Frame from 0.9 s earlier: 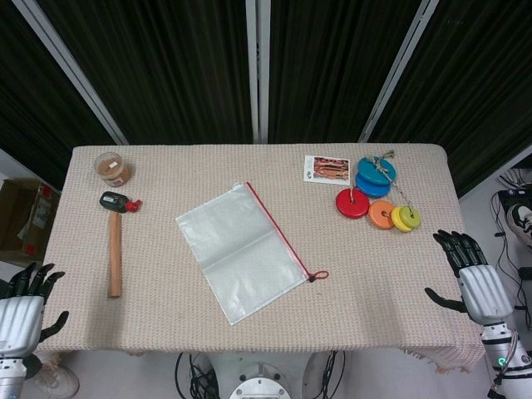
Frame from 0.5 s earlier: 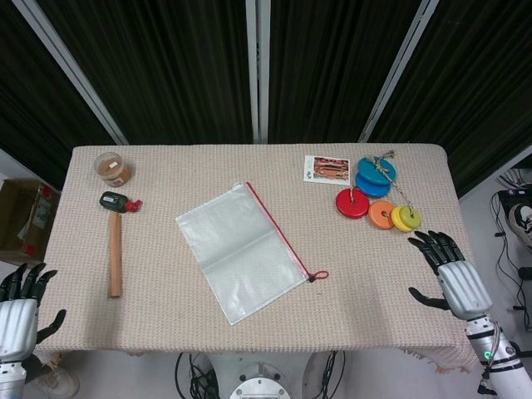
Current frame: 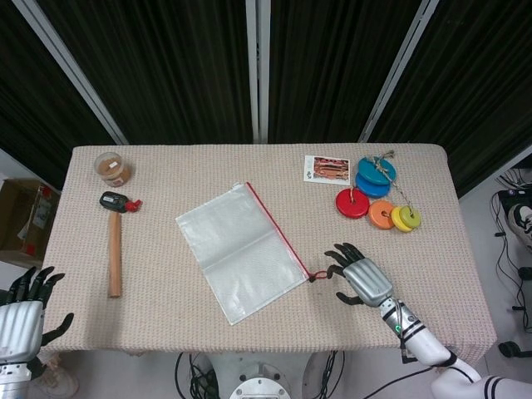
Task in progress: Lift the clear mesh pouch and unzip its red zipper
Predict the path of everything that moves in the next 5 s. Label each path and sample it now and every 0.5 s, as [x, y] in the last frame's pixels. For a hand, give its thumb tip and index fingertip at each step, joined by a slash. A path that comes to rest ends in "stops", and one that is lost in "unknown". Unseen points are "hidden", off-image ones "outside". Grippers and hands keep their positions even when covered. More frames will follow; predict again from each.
clear mesh pouch with red zipper: [243, 252] [243, 252] [243, 252] [243, 251] [233, 248] [216, 244] [209, 238] [206, 235] [205, 235] stops
left hand: [72, 314]/[64, 274] [73, 314]/[65, 274] [72, 316]/[63, 276] [92, 307]/[83, 264] [158, 293]/[157, 250] [196, 273]/[194, 234] [211, 253]/[205, 224] [214, 238]/[193, 216] [205, 230]/[186, 213] [201, 226]/[189, 214] [197, 224]/[193, 220]
right hand: [338, 294]/[328, 277] [328, 285]/[323, 273] [322, 279]/[319, 274] [317, 272]/[314, 268] [279, 254]/[276, 250] [228, 233]/[224, 230] [206, 215]/[202, 210] [198, 213]/[193, 207] [198, 212]/[193, 207] [199, 212]/[194, 206] [209, 212]/[205, 207]

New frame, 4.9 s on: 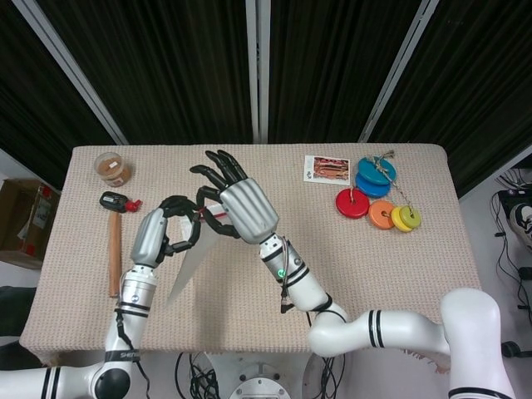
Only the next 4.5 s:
clear mesh pouch with red zipper: [203, 233] [201, 234] [199, 234] [198, 233] [197, 234] [207, 235] [223, 235] [232, 234] [234, 233] [257, 245]
left hand: [197, 223]/[194, 219] [195, 229]/[191, 225] [192, 226]/[188, 223] [189, 224]/[184, 221] [185, 222]/[180, 218] [182, 224]/[177, 219] [183, 228]/[179, 223] [181, 231]/[177, 226] [181, 232]/[178, 228] [197, 266]/[194, 230]
right hand: [205, 212]/[200, 207] [227, 211]/[224, 207] [226, 213]/[223, 209] [227, 215]/[224, 211] [238, 212]/[235, 207] [268, 210]/[266, 205] [302, 213]/[301, 208] [327, 218]/[326, 213] [340, 219]/[339, 214] [345, 232]/[338, 218]

